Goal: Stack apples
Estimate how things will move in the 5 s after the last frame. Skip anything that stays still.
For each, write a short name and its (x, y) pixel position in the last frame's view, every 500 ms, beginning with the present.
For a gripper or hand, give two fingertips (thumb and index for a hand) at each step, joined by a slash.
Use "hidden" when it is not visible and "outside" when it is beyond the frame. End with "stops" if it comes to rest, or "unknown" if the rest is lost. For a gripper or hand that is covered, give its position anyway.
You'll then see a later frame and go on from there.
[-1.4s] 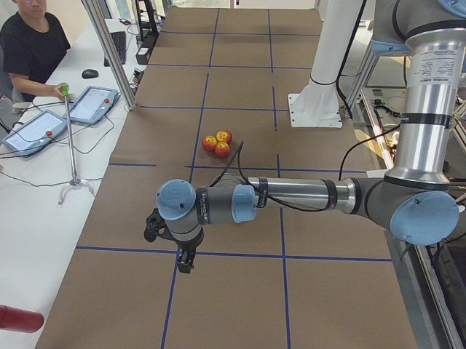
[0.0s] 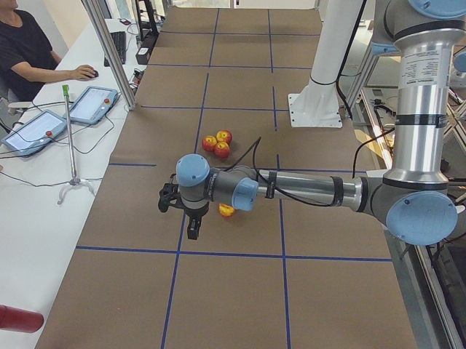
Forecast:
red-yellow apple: (227, 207) (227, 207) (227, 207) (227, 207) (227, 207) (227, 207) (230, 185) (223, 156) (216, 130) (219, 134) (219, 135)
human hand on the right: outside outside outside outside outside outside outside outside (103, 44)/(111, 42) (110, 43)/(119, 40) (113, 43)/(121, 39)
robot's left gripper: (195, 236)/(201, 213) (208, 213)/(212, 192) (216, 212)/(220, 194) (219, 214)/(222, 197) (223, 216)/(226, 199) (225, 218)/(228, 201) (227, 194)/(229, 180) (216, 150)/(216, 137) (217, 138)/(216, 126) (219, 141)/(217, 129) (219, 143)/(218, 131)

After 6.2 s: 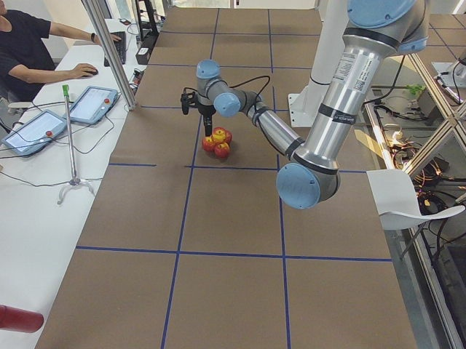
robot's left gripper: (208, 136)/(207, 121) (197, 157)/(199, 140) (184, 228)/(194, 205) (189, 272)/(199, 244) (196, 274)/(203, 246) stops

